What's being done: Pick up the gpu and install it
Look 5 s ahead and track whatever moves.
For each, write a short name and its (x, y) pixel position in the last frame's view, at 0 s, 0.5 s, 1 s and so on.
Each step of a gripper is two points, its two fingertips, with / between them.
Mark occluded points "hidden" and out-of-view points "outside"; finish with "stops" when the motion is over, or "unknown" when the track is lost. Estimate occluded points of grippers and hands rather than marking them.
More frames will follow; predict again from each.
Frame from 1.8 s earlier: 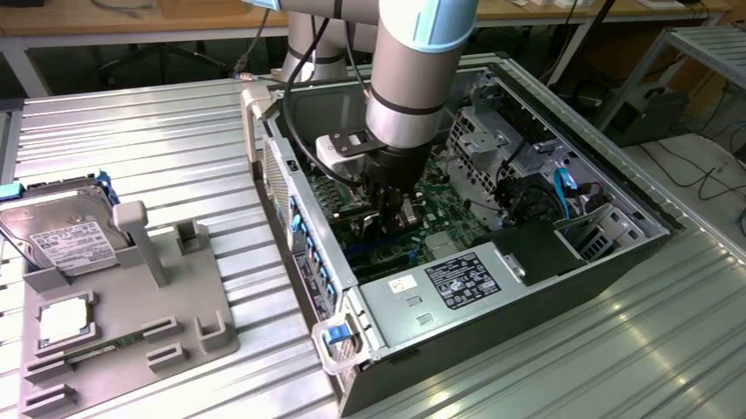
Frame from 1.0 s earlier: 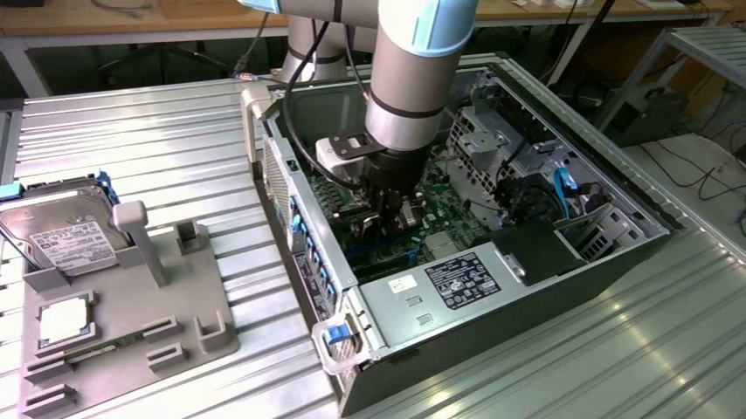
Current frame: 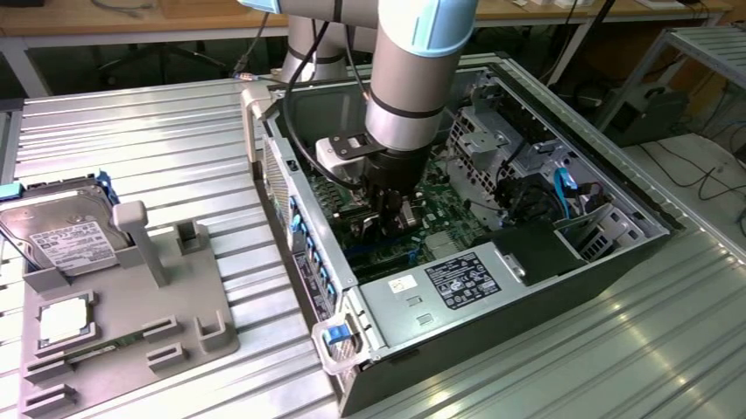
gripper: (375, 228)/(380, 238) (374, 229)/(380, 240) (374, 229)/(380, 240) (374, 230)/(379, 240) (373, 230)/(379, 240) (373, 231)/(379, 241) (373, 231)/(379, 241) (372, 228)/(380, 242) (374, 222)/(382, 236) (377, 214)/(385, 228) (380, 206)/(388, 220)

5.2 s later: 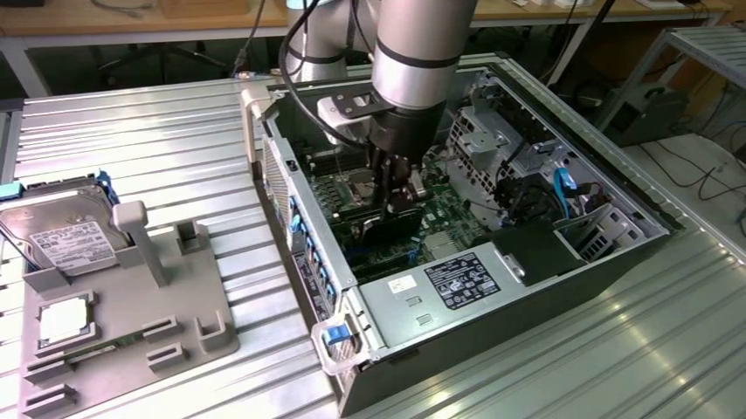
gripper: (381, 203)/(389, 217) (381, 203)/(388, 215) (385, 209)/(385, 209) (385, 209)/(385, 209) (385, 209)/(385, 209) (385, 209)/(385, 209) (382, 210)/(382, 210) (376, 211)/(376, 212) (372, 212)/(372, 213) (367, 214)/(367, 214) (364, 215)/(365, 215)

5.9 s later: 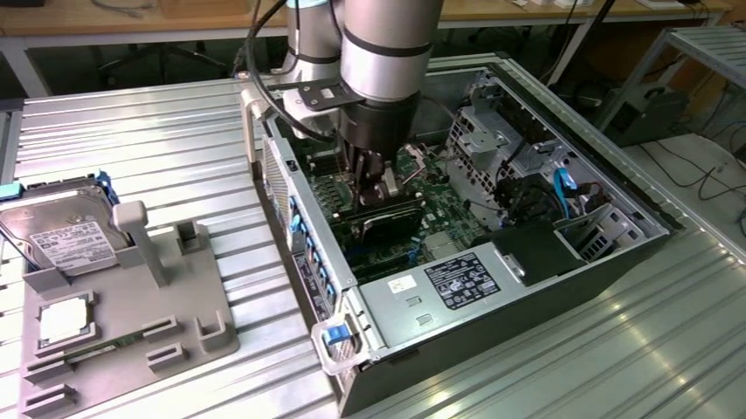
gripper: (362, 207)/(362, 207) (362, 201)/(362, 201) (358, 200)/(358, 200) (356, 199)/(356, 200) (351, 200)/(351, 201) (347, 201)/(347, 201) (345, 201)/(345, 202) (347, 202)/(347, 203) (341, 205)/(341, 206) (332, 206)/(333, 207) (329, 207)/(330, 207)

